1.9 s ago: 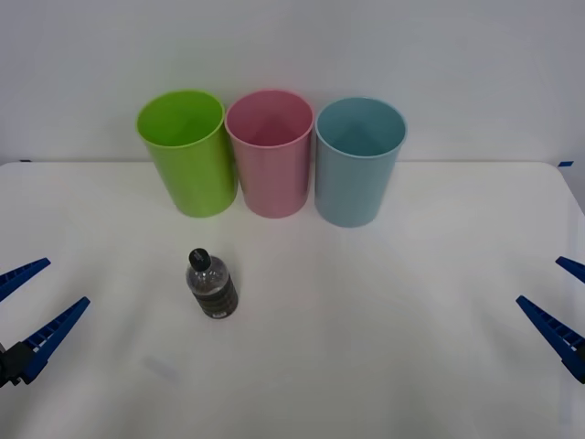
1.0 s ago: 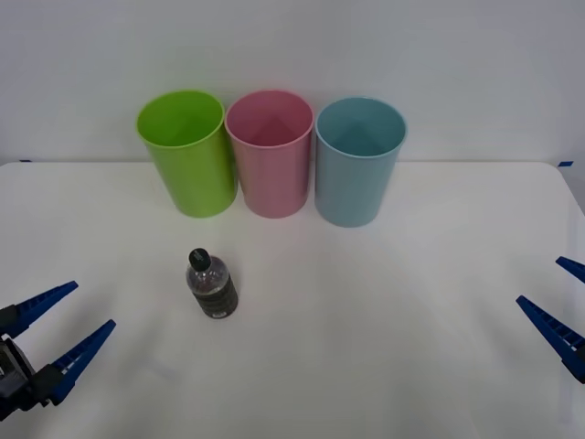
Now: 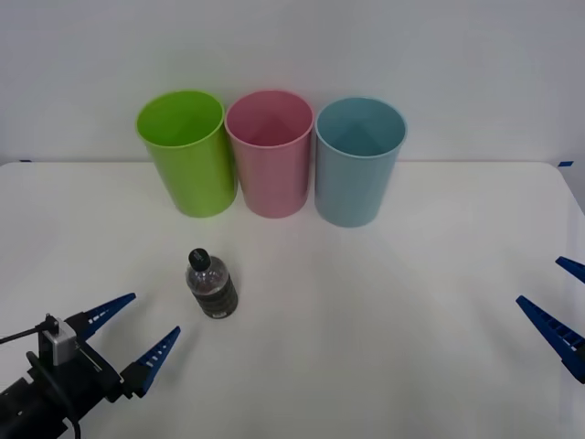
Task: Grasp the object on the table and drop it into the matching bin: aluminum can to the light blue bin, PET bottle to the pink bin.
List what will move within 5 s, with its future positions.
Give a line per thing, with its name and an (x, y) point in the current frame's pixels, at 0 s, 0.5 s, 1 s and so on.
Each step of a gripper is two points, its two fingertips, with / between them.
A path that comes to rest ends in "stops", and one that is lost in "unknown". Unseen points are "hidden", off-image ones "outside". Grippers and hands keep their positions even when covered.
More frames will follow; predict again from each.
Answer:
PET bottle with black cap: (212, 286) (212, 286) (212, 286) (212, 286) (212, 286) (209, 285) (185, 282) (147, 275) (142, 236) (164, 171) (190, 99)
robot's left gripper: (178, 329)/(137, 298) (206, 320)/(163, 292) (225, 307)/(183, 281) (242, 297)/(199, 273) (246, 291)/(203, 268) (230, 282)/(216, 274) (209, 277)/(200, 272) (162, 271)/(153, 266) (161, 230)/(152, 225) (189, 166)/(179, 162) (210, 85)/(200, 83)

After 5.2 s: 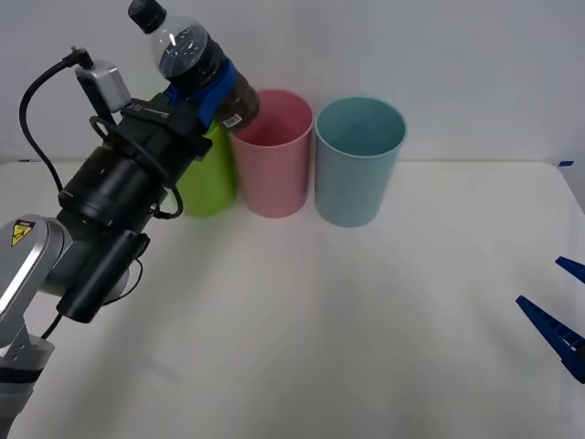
PET bottle with black cap: (201, 70) (223, 44) (245, 18) (248, 17) hidden hidden hidden hidden hidden hidden hidden
robot's left gripper: (222, 63)/(211, 62) (258, 29)/(246, 27) (264, 16)/(252, 13) (265, 18)/(253, 16) (281, 24)/(243, 15) (291, 32)/(236, 19) (266, 50)/(214, 39) (221, 87)/(172, 73) (177, 141)/(132, 119) (147, 211)/(104, 179) (117, 259)/(77, 219)

